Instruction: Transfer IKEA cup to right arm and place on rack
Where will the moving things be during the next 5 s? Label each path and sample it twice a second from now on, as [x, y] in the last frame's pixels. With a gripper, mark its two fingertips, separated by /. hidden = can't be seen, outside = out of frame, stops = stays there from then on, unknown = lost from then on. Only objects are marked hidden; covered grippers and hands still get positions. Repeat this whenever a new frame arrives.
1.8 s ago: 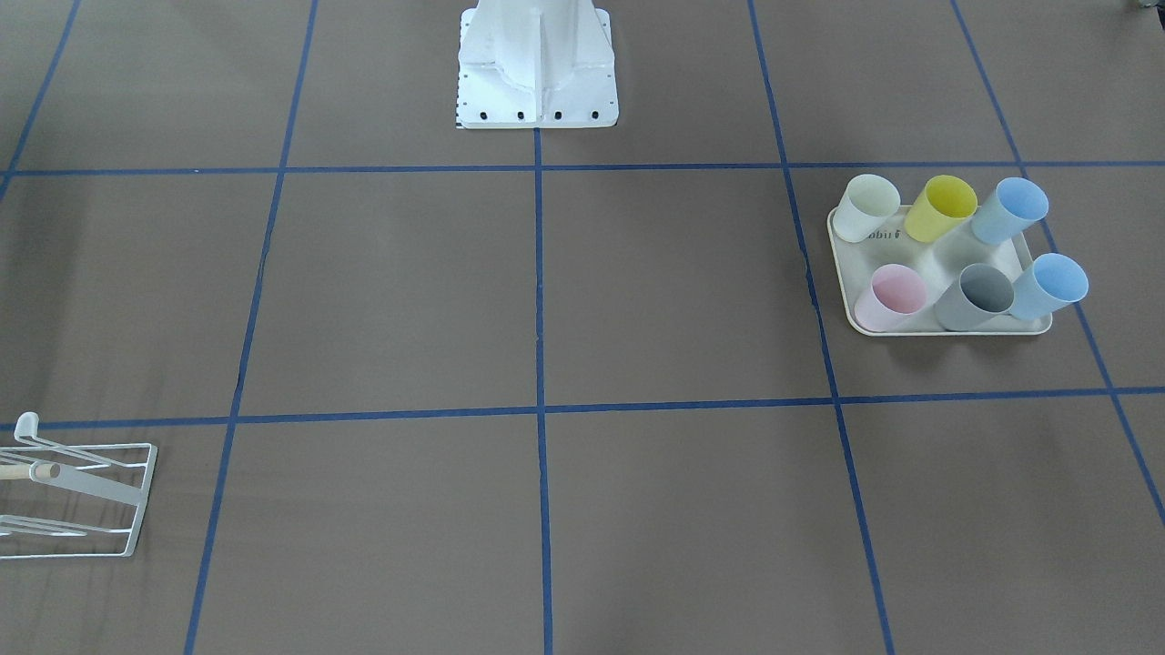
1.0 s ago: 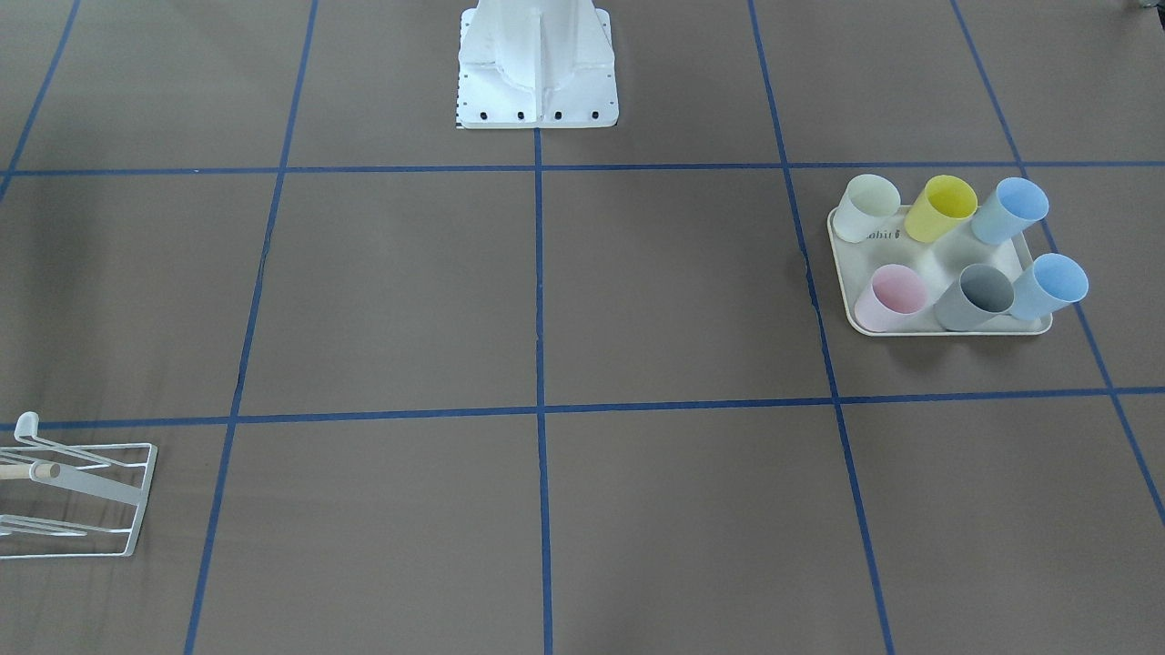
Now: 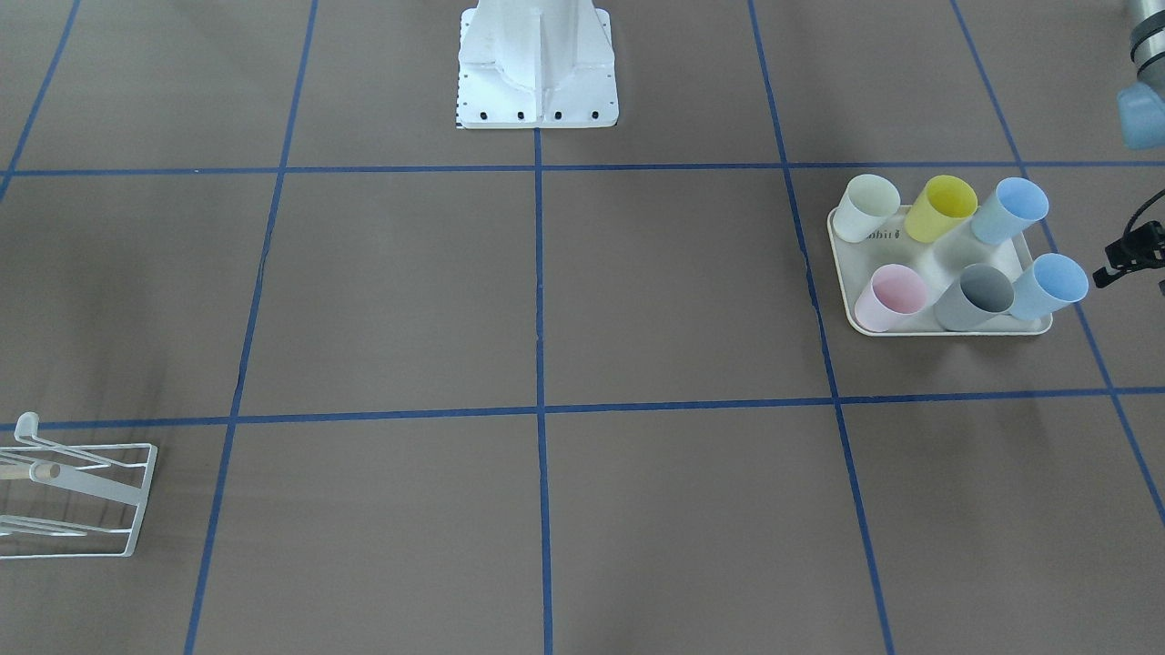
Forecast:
light blue cup: [1048, 287] [1048, 287] [1048, 287] [1047, 287] [1044, 286] [1045, 273] [1094, 297] [1158, 338] [1031, 343] [886, 343] [748, 342]
robot's left gripper: [1157, 292]/[1096, 282] [1116, 289]/[1061, 281] [1108, 289]/[1061, 283] [1098, 287]/[1055, 279] [1078, 285]/[1055, 279] [1070, 272]/[1069, 272] [1140, 265]/[1139, 264] outside outside [987, 352]/[986, 352] [760, 314]/[760, 315]
robot's right gripper: outside [14, 325]/outside [88, 327]/outside [154, 322]/[65, 333] [184, 320]/[96, 332] [188, 318]/[100, 331] [189, 316]/[100, 329] [215, 328]/[125, 338] [357, 340]/[274, 340] [438, 338]/[365, 336] [485, 326]/[422, 330]

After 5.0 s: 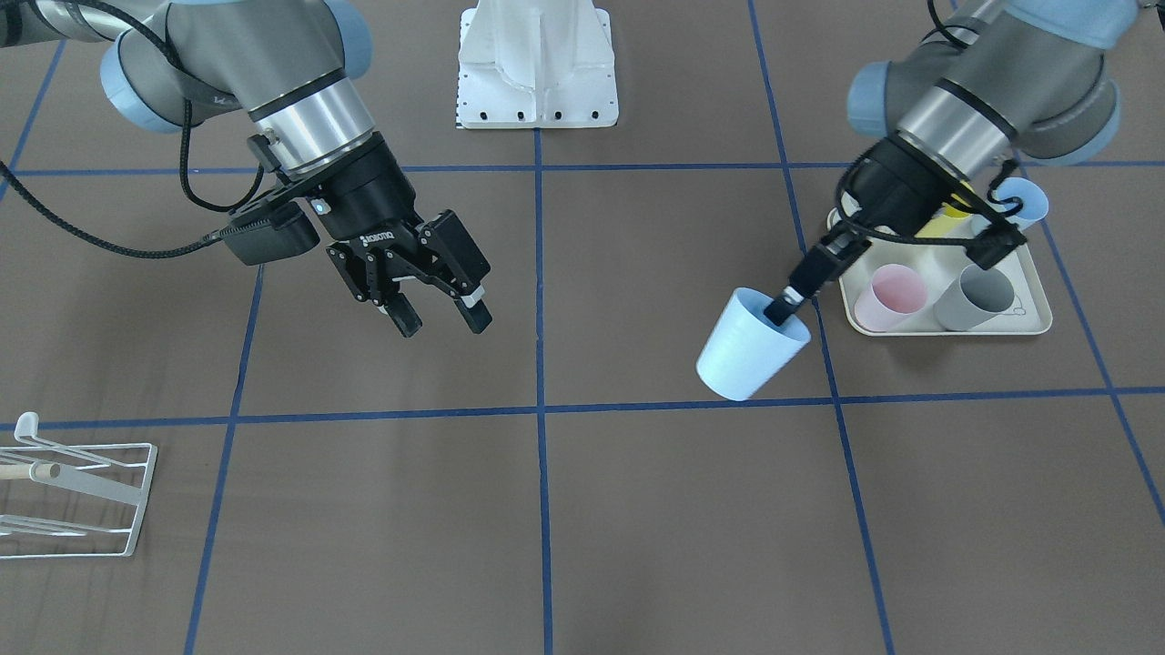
light blue cup: [752, 344] [702, 318] [653, 291] [603, 265] [572, 246] [547, 232] [524, 218] [508, 221] [488, 236] [374, 340] [195, 382]
robot's left gripper: [774, 319]/[774, 319] [691, 276]/[691, 276] [669, 272]/[670, 272] [600, 236]/[601, 236] [577, 221]/[578, 221] [533, 195]/[534, 196] [520, 188]/[521, 188] [518, 195]/[535, 201] [520, 184]/[563, 196] [525, 193]/[560, 190] [580, 256]/[581, 232]
robot's right gripper: [482, 328]/[418, 332] [507, 296]/[458, 311] [520, 260]/[487, 286] [534, 230]/[505, 265] [530, 219]/[508, 260] [531, 224]/[509, 263] [533, 233]/[512, 267] [533, 243]/[516, 270] [502, 263]/[488, 290] [393, 371]/[370, 389] [178, 443]/[140, 449]

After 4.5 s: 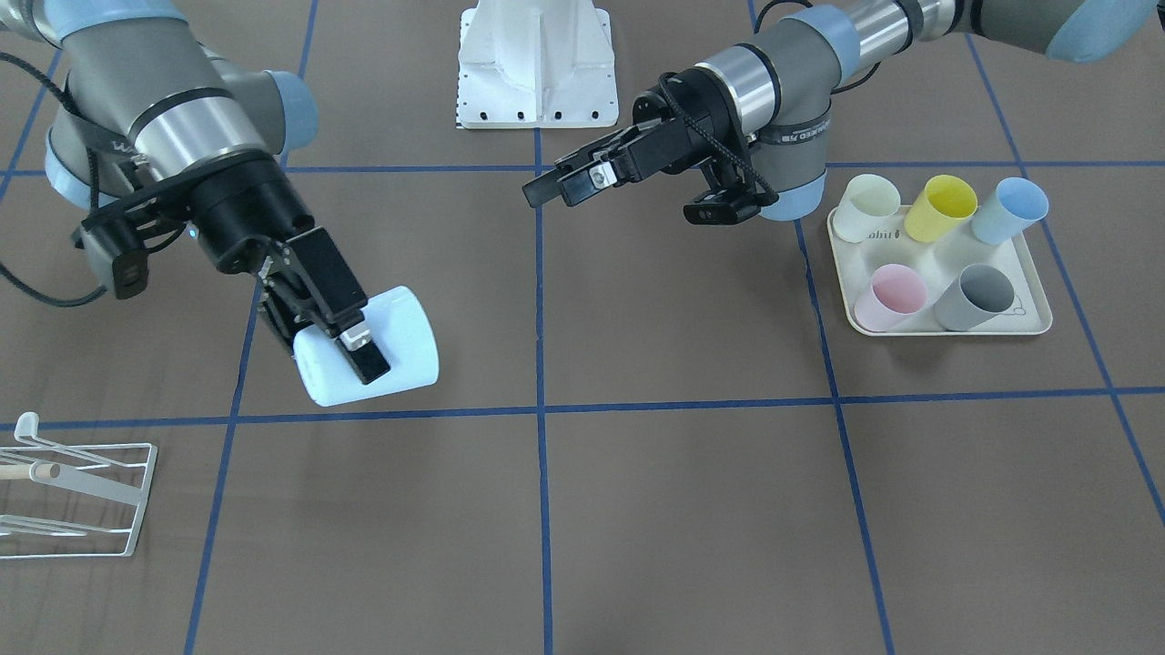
light blue cup: [366, 348] [181, 384] [0, 420] hidden hidden hidden hidden hidden hidden hidden hidden
robot's left gripper: [527, 197]/[559, 191] [588, 261]/[587, 237] [785, 316]/[771, 292] [926, 323]/[909, 297] [938, 325]/[921, 302] [939, 328]/[922, 305] [941, 328]/[924, 306] [943, 325]/[926, 303] [943, 325]/[926, 303] [957, 325]/[939, 301] [1058, 360]/[1016, 335]
robot's right gripper: [380, 379]/[356, 395] [160, 446]/[121, 451] outside outside outside outside outside outside outside outside outside

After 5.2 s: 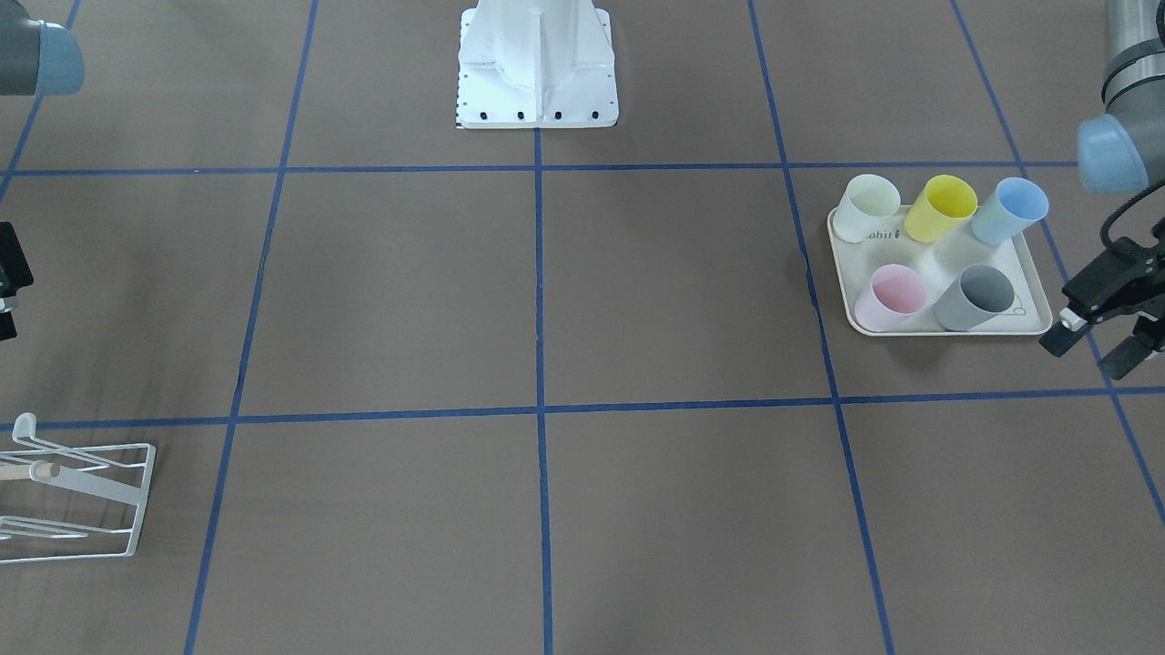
grey cup: [974, 297] [974, 297] [974, 297] [974, 297] [974, 297] [974, 297] [970, 295] [979, 291] [994, 286] [996, 306] [956, 326]
robot's left gripper: [1102, 374]/[1047, 352] outside/[1106, 394] [1109, 354]/[1034, 344] [1068, 321]/[1002, 311] [1050, 305]/[994, 295] [1029, 298]/[977, 288] [1003, 295]/[992, 293] [1000, 281]/[999, 281] [1017, 254]/[1015, 254] [1042, 301]/[1040, 301] [1002, 313]/[1001, 313]
robot's right gripper: outside [72, 327]/[15, 340] [150, 309]/[116, 324] [193, 297]/[161, 314] [201, 297]/[169, 314] [202, 296]/[169, 314] [204, 296]/[171, 314] [206, 294]/[173, 314] [207, 293]/[174, 313] [243, 285]/[209, 307] [345, 264]/[316, 288]

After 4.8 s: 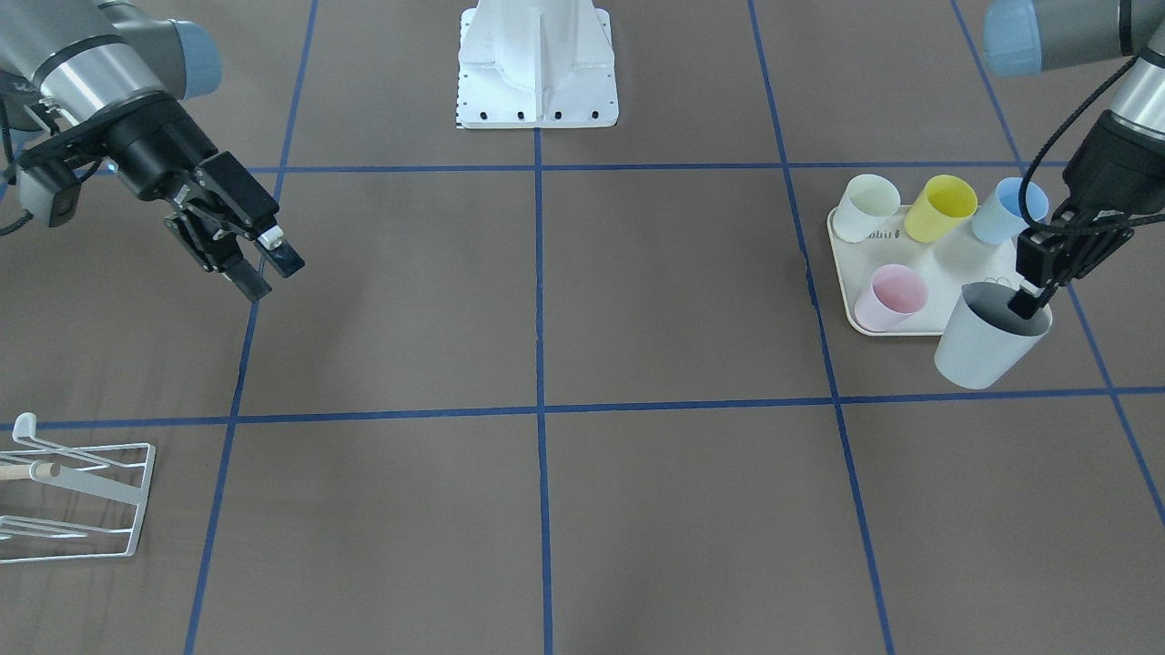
grey cup: [990, 335] [893, 312] [796, 289] [708, 267] [663, 252] [618, 238] [602, 229] [589, 220] [584, 217] [583, 218] [517, 245]
robot's left gripper: [1021, 313]/[1020, 314] [952, 306]/[951, 307] [824, 298]/[824, 298] [712, 251]/[713, 251] [665, 237]/[667, 237] [616, 224]/[617, 224] [608, 217]/[609, 217] [590, 207]/[591, 207] [587, 204]/[588, 204] [581, 209]/[595, 208] [583, 204]/[624, 199]
robot's right gripper: [297, 274]/[266, 297] [433, 230]/[406, 261] [492, 190]/[468, 229] [534, 191]/[511, 232] [578, 209]/[555, 249] [597, 215]/[571, 255] [594, 220]/[568, 258] [594, 223]/[567, 260] [596, 230]/[573, 262] [595, 241]/[575, 266] [573, 255]/[555, 281]

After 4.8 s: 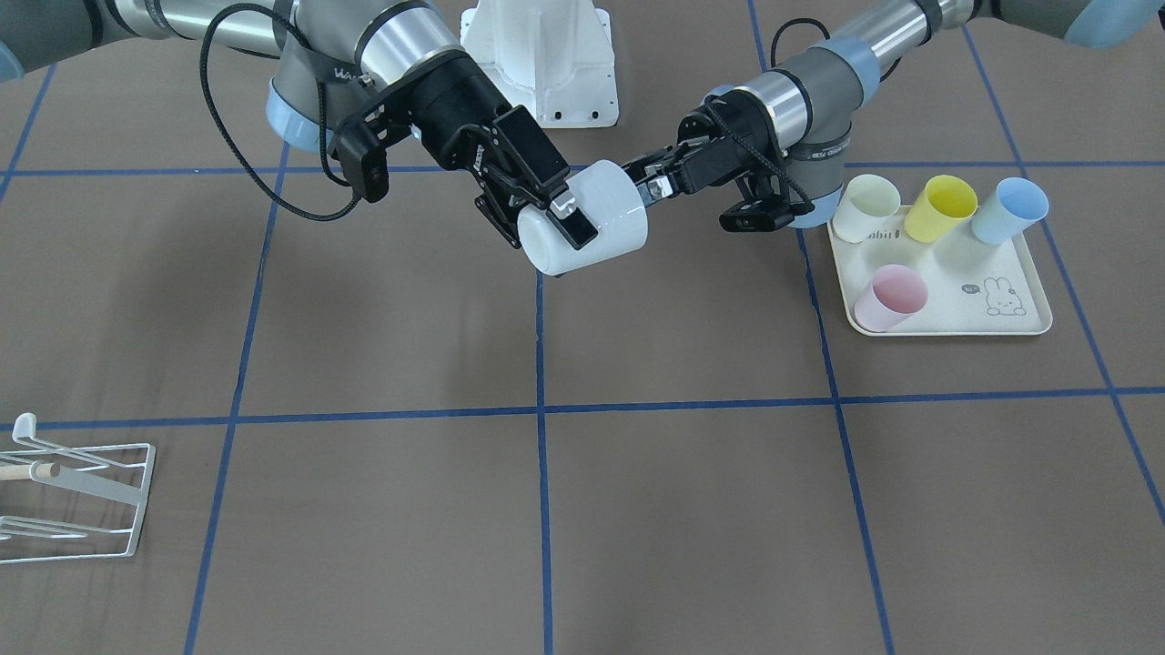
grey cup: [582, 218] [402, 294] [221, 369] hidden hidden [0, 415] [0, 412] [0, 407] hidden hidden hidden
robot's left gripper: [581, 207]/[615, 203] [585, 206]/[625, 195] [589, 222]/[615, 198] [583, 223]/[578, 188] [609, 206]/[591, 164] [618, 208]/[599, 167] stops
robot's right gripper: [589, 245]/[569, 271] [492, 305]/[478, 329] [234, 407]/[215, 420] [38, 439]/outside outside outside outside outside outside stops

